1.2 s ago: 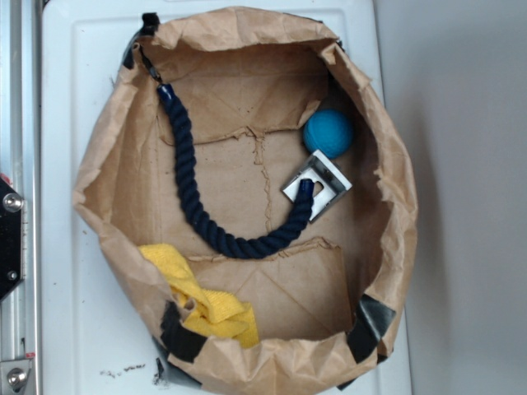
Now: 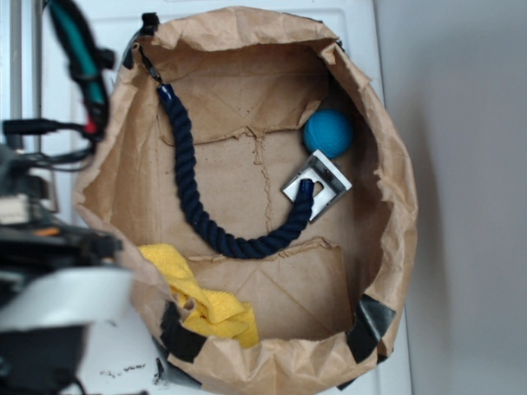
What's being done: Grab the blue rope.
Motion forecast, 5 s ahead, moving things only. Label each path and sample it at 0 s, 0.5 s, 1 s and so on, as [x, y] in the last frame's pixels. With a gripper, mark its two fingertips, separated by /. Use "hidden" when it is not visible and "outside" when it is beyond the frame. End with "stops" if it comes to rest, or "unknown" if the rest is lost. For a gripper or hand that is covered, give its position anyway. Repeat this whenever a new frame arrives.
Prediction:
black robot gripper: outside outside [233, 168]/[185, 208] [234, 160]/[190, 198] [224, 162]/[181, 205] [211, 168]/[169, 217] [208, 176]/[165, 223] [220, 186]/[173, 222] [223, 189]/[182, 221] [221, 195]/[190, 220] [212, 201]/[194, 216]

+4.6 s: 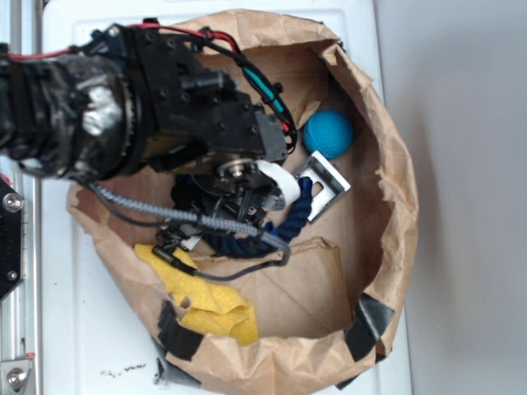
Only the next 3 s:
black robot gripper: [219, 197]/[192, 219] [212, 201]/[194, 216] [209, 201]/[190, 217] [205, 201]/[187, 217] [203, 202]/[185, 217] [205, 199]/[187, 214] [203, 183]/[184, 199]

